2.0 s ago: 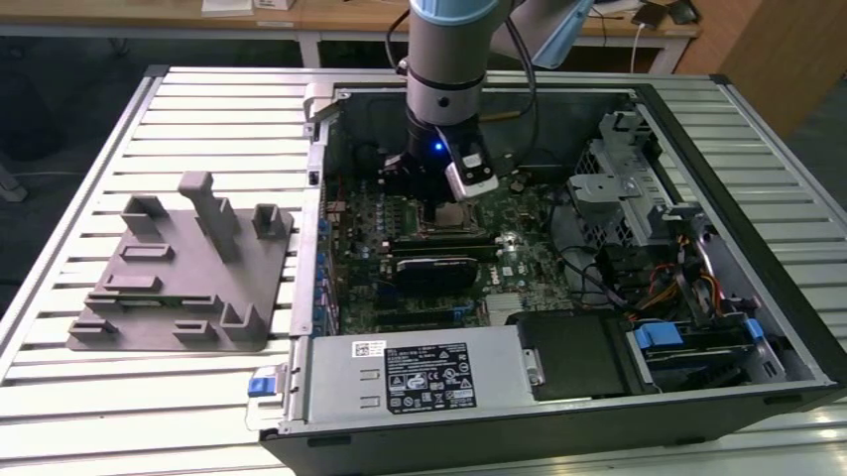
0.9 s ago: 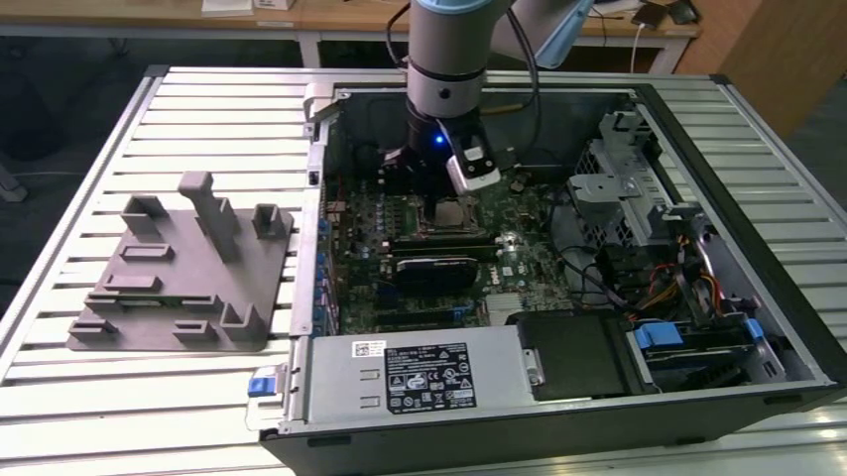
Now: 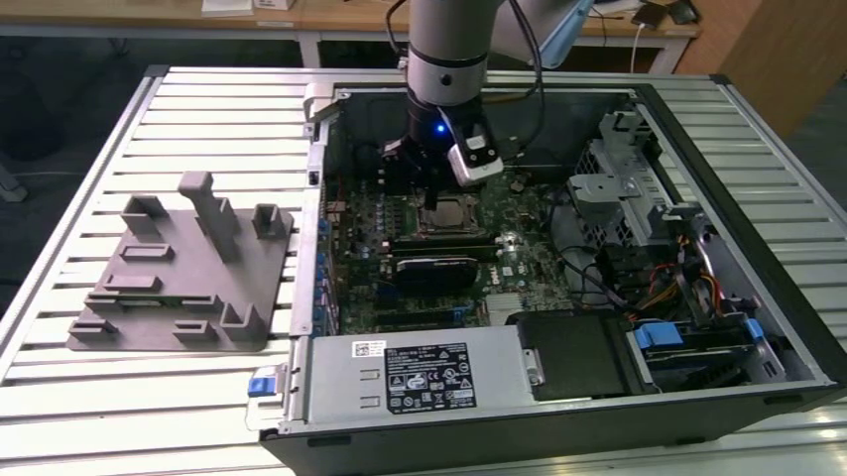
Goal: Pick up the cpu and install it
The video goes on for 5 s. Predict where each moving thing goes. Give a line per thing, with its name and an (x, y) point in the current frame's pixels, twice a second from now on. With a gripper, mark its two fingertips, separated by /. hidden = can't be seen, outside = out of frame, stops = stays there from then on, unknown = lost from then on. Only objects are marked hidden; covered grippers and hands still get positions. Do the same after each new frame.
gripper: (430, 209)/(429, 209) (430, 209)/(429, 209) (434, 210)/(434, 210) (439, 210)/(439, 210) (447, 210)/(447, 210) (449, 210)/(449, 210) (450, 208)/(449, 208) (450, 204)/(450, 204) (451, 197)/(451, 197) stops

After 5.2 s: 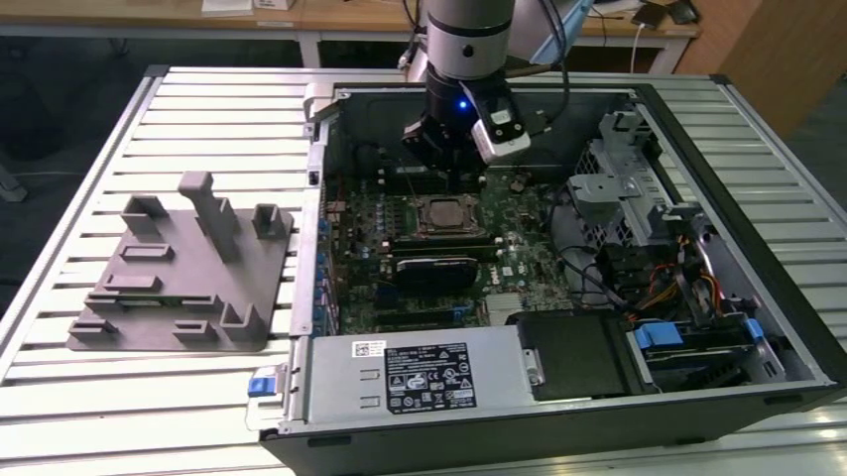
gripper: (451, 194)/(451, 194) (451, 194)/(451, 194) (451, 194)/(451, 194) (451, 194)/(451, 193) (451, 193)/(451, 193) (447, 193)/(447, 193) (439, 193)/(439, 193) (430, 194)/(429, 194) (421, 194)/(421, 194) (412, 194)/(411, 194) (403, 194)/(402, 194)

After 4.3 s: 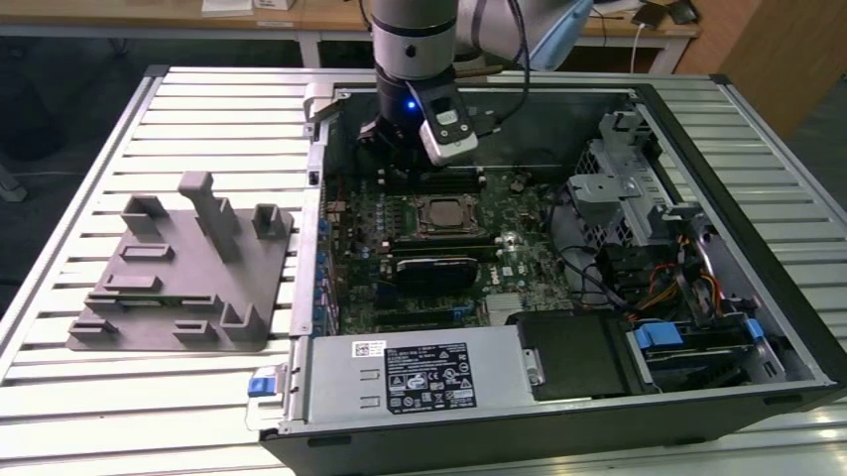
gripper: (416, 194)/(415, 194) (406, 194)/(406, 194) (400, 195)/(400, 194) (399, 194)/(399, 194) (397, 190)/(397, 190) (396, 184)/(395, 184) (394, 182)/(394, 182) (392, 179)/(392, 179) (392, 178)/(392, 178) (396, 178)/(396, 178) (404, 179)/(404, 179)

